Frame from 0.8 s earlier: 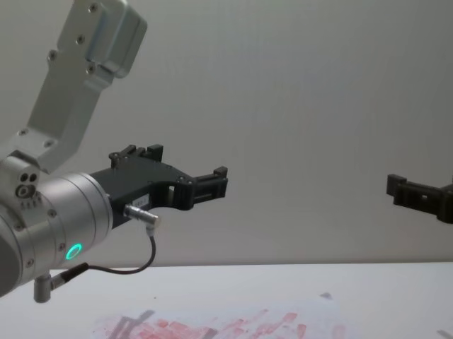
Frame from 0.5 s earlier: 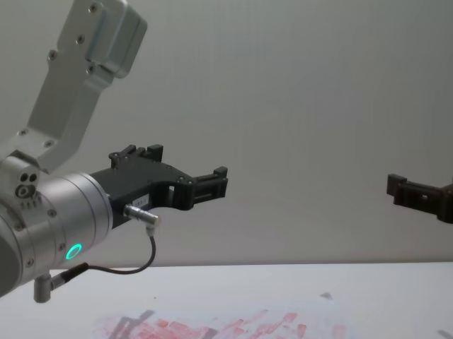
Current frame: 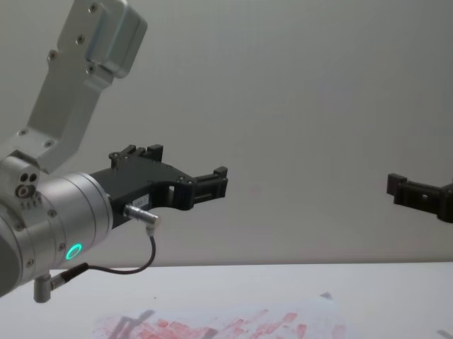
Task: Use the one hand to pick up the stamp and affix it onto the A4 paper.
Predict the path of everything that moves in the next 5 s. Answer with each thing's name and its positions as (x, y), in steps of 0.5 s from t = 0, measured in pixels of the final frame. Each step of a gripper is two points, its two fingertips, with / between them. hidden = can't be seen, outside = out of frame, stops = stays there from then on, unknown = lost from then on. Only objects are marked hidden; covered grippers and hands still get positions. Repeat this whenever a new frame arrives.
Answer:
right gripper: (391, 183)/(452, 167) (401, 190)/(452, 174) outside outside outside outside outside outside outside outside (355, 266)/(373, 258)

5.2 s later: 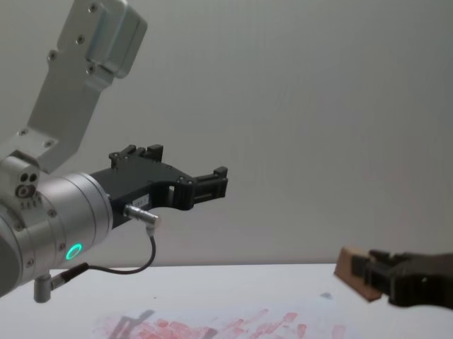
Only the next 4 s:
wooden stamp: (361, 274) (333, 338) hidden (338, 338) (367, 275) (446, 268) hidden hidden hidden
right gripper: (355, 266)/(373, 258) (329, 338)/(347, 331) (321, 338)/(340, 338) (331, 338)/(348, 333) (358, 269)/(375, 259) (444, 265)/(452, 256) outside outside outside

